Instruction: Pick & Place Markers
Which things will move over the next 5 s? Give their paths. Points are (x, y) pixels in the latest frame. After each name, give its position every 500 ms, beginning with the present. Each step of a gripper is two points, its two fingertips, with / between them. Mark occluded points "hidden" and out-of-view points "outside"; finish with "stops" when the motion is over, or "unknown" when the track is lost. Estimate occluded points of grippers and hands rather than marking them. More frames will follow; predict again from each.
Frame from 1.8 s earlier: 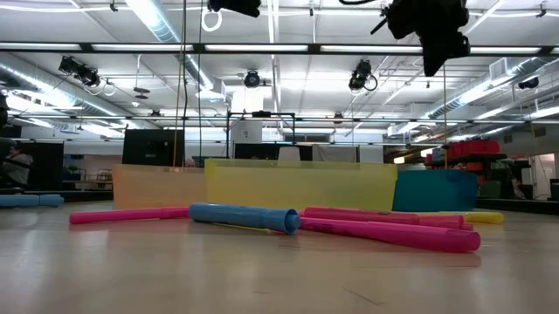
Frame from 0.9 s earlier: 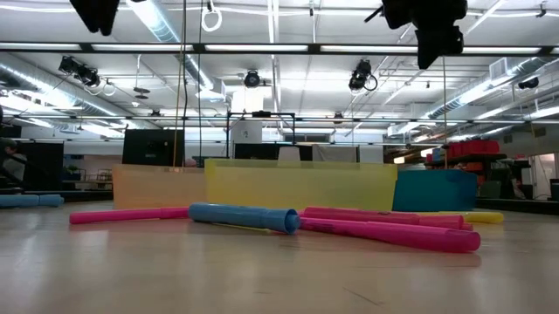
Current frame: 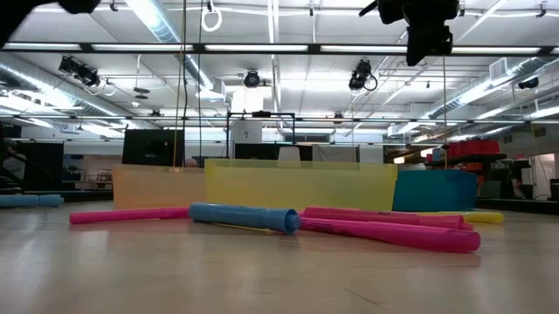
robot's right gripper: (410, 63)/(411, 65) (405, 61)/(406, 64) (397, 57)/(398, 60) (397, 58)/(398, 61) (393, 56)/(394, 59) (390, 55)/(391, 58) (390, 55)/(391, 58) (387, 54)/(388, 57) (381, 49)/(383, 52) stops

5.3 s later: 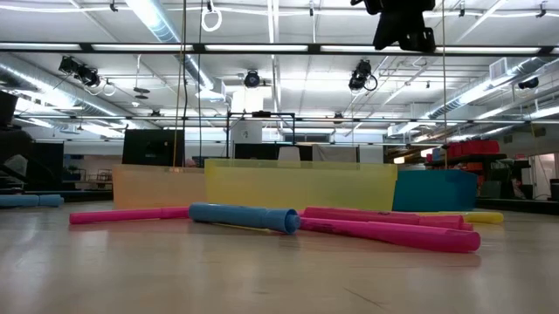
robot's left gripper: outside outside outside (31, 92)/(37, 91) outside outside outside outside outside stops
robot's right gripper: (376, 46)/(377, 49) (373, 44)/(374, 47) (372, 44)/(374, 47) (362, 36)/(363, 40) (353, 25)/(354, 29) outside outside outside outside outside outside

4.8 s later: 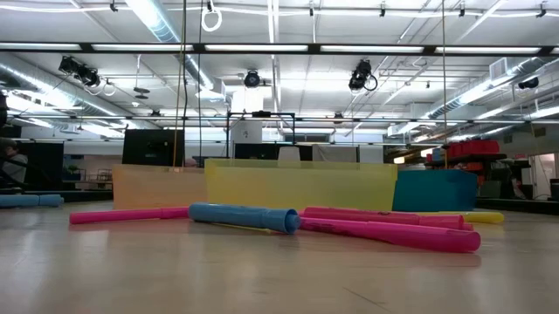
teal marker: hidden hidden hidden hidden hidden hidden (378, 37) (377, 66) (381, 112) (396, 158) hidden
robot's right gripper: outside outside outside outside outside outside (374, 29)/(377, 30) (366, 63)/(368, 64) (374, 114)/(376, 115) (389, 165)/(391, 165) (388, 185)/(390, 185)

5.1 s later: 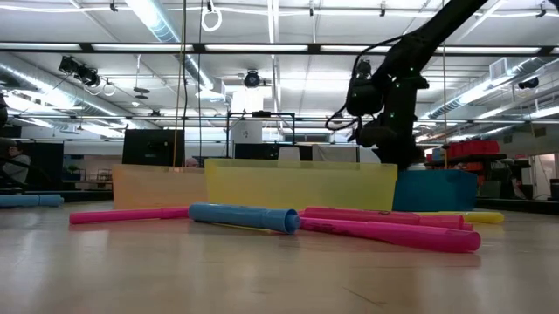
robot's right gripper: (389, 189)/(391, 190) (390, 198)/(394, 198) (397, 193)/(405, 194) (390, 132)/(394, 135) (420, 73)/(424, 78) (462, 35)/(464, 43) (517, 40)/(520, 47) outside outside outside outside

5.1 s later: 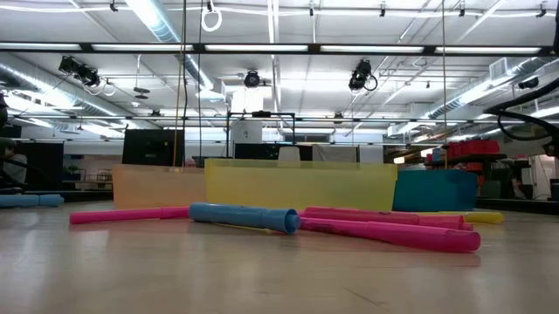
teal marker: hidden hidden hidden (552, 50) (469, 48) (385, 47) (313, 28) (279, 1) hidden hidden hidden
robot's right gripper: outside outside outside outside (500, 46)/(500, 50) (392, 64)/(392, 68) (301, 27)/(303, 31) outside outside outside outside

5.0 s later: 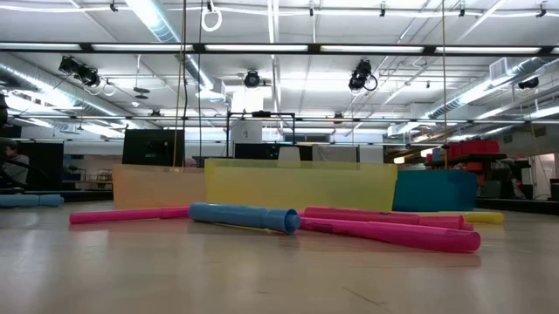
teal marker: hidden hidden hidden hidden (186, 80) (194, 111) (191, 149) hidden hidden hidden hidden
robot's left gripper: outside outside outside (230, 19)/(232, 15) (202, 75)/(202, 74) (212, 113)/(213, 111) (215, 151)/(215, 150) (195, 185)/(195, 184) (189, 197)/(190, 197) (189, 199)/(190, 198) (192, 157)/(194, 156)
robot's right gripper: outside outside outside outside/(327, 1) outside/(321, 10) outside/(319, 5) stops

